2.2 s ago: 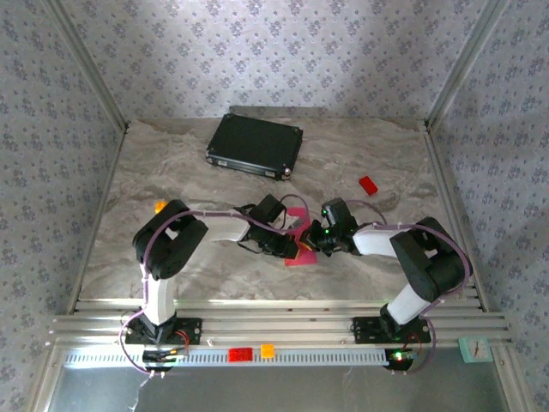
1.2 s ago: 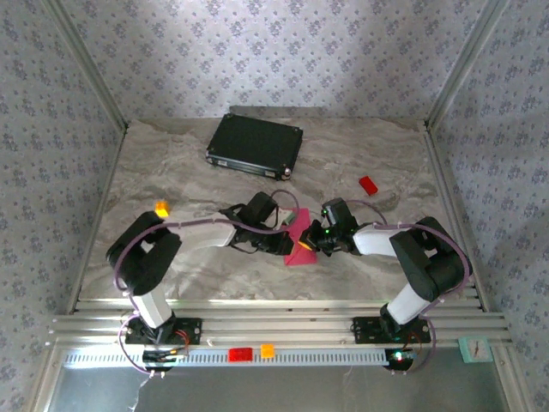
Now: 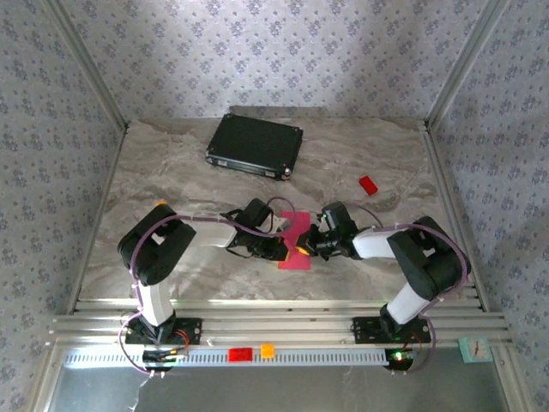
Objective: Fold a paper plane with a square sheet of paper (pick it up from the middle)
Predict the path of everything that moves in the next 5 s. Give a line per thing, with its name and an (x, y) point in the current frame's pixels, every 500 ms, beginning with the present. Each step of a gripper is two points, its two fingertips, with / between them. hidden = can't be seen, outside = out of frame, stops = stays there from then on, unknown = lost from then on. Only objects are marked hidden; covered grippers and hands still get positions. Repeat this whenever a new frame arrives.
robot's left gripper: (286, 258)/(286, 258) (286, 258)/(286, 258) (284, 259)/(285, 259) (298, 250)/(299, 250) (291, 257)/(294, 257) (278, 265)/(281, 266) (286, 253)/(287, 254) (285, 259)/(285, 259) stops
robot's right gripper: (297, 246)/(298, 246) (314, 238)/(315, 238) (300, 241)/(301, 241) (300, 240)/(301, 241) (301, 241)/(302, 241) (301, 241)/(302, 241) (301, 241)/(301, 241) (302, 239)/(303, 240) (295, 249)/(296, 249) (296, 239)/(297, 240) (304, 243)/(305, 243)

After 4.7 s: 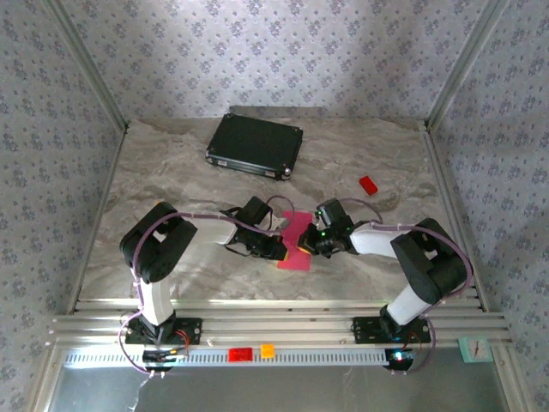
pink sheet of paper: (295, 240) (296, 241) (298, 242) (298, 243) (298, 243) (298, 242) (298, 242) (298, 242) (298, 242) (304, 238) (324, 231)
robot's left gripper: (285, 259)/(286, 259) (286, 259)/(287, 259) (288, 261)/(289, 261) (292, 239)/(293, 239) (289, 246)/(289, 246) (289, 247)/(290, 247) (290, 247)/(290, 247) (290, 248)/(290, 248) (290, 248)/(291, 248) (283, 246)/(289, 247) (255, 222)/(264, 220)
robot's right gripper: (299, 246)/(299, 246) (309, 240)/(309, 240) (317, 235)/(318, 236) (306, 254)/(313, 259) (303, 261)/(312, 267) (298, 249)/(307, 256) (301, 240)/(309, 247) (304, 242)/(308, 246) (305, 241)/(307, 243) (309, 239)/(310, 239) (327, 224)/(328, 224)

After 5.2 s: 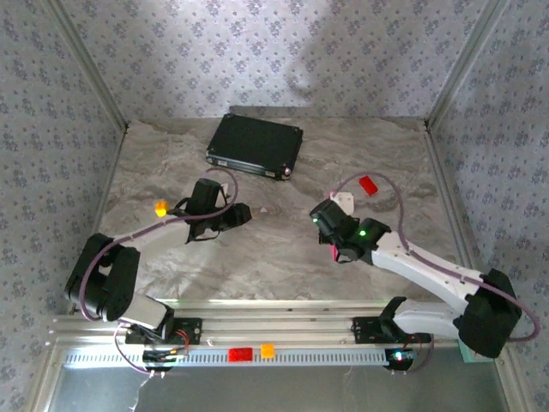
pink sheet of paper: (335, 228) (316, 223) (309, 230) (303, 237) stops
robot's left gripper: (241, 218)/(250, 215) (216, 216)/(229, 208) (195, 217)/(215, 202) (198, 211)/(220, 198) (223, 222)/(240, 211) (246, 229)/(260, 222) (271, 237)/(281, 233) (279, 239)/(287, 236) (282, 240)/(289, 237) stops
robot's right gripper: (334, 224)/(335, 224) (323, 226)/(324, 226) (292, 239)/(299, 236) (298, 225)/(313, 228) (315, 236)/(317, 237) (311, 242)/(311, 243) stops

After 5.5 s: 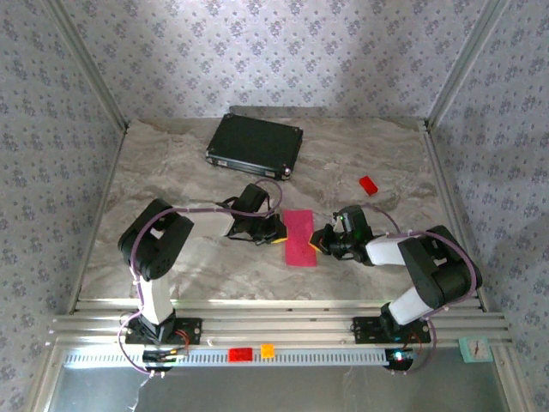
pink sheet of paper: (299, 238) (298, 237) (287, 229) (287, 229) (287, 229) (287, 229) (287, 228) (287, 229) (286, 230) (287, 233) (285, 237)
robot's left gripper: (286, 238)/(287, 237) (284, 236)/(285, 236) (275, 229)/(276, 229) (274, 230)/(274, 229) (274, 230)/(274, 229) (274, 230)/(274, 229) (274, 230)/(274, 230) (274, 230)/(275, 230) (268, 233)/(281, 226) (258, 228)/(273, 219) (265, 221)/(272, 218)
robot's right gripper: (310, 242)/(311, 242) (309, 237)/(315, 242) (291, 245)/(303, 243) (273, 267)/(283, 252) (279, 258)/(286, 248) (282, 256)/(287, 250) (282, 251)/(285, 246) (283, 249)/(284, 248) (288, 248)/(288, 247) (287, 247)/(288, 247) (278, 251)/(279, 251)

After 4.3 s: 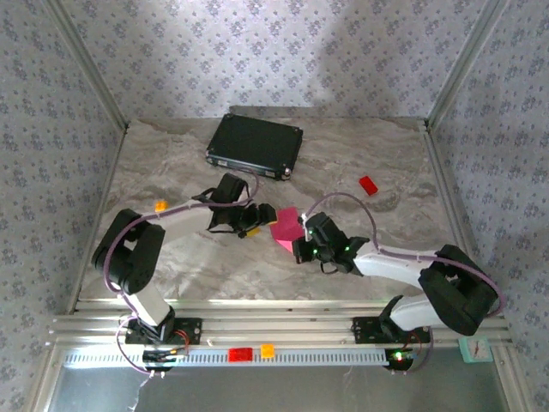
robot's left gripper: (259, 230)/(275, 221) (260, 226)/(271, 220) (274, 216)/(277, 215) (285, 225)/(286, 224) (284, 231)/(284, 231) (284, 231)/(284, 231) (289, 218)/(290, 218) (288, 224)/(289, 224) stops
robot's right gripper: (294, 246)/(295, 246) (280, 250)/(281, 250) (279, 249)/(280, 249) (280, 249)/(280, 249) (287, 249)/(288, 249) (293, 246)/(294, 246) (290, 247)/(291, 248) (289, 246)/(289, 246) (292, 244)/(292, 244) stops

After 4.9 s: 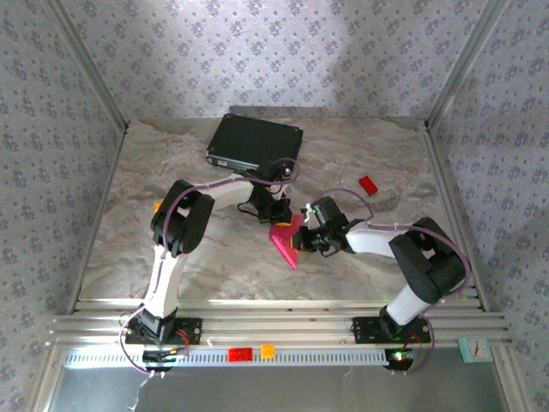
robot's left gripper: (289, 225)/(289, 224) (289, 225)/(289, 224) (289, 225)/(289, 224) (288, 224)/(290, 224) (280, 212)/(287, 211) (272, 233)/(273, 232) (281, 234)/(282, 234) (276, 246)/(276, 246) (282, 239)/(283, 238) (280, 248)/(280, 248) (280, 248)/(280, 248)

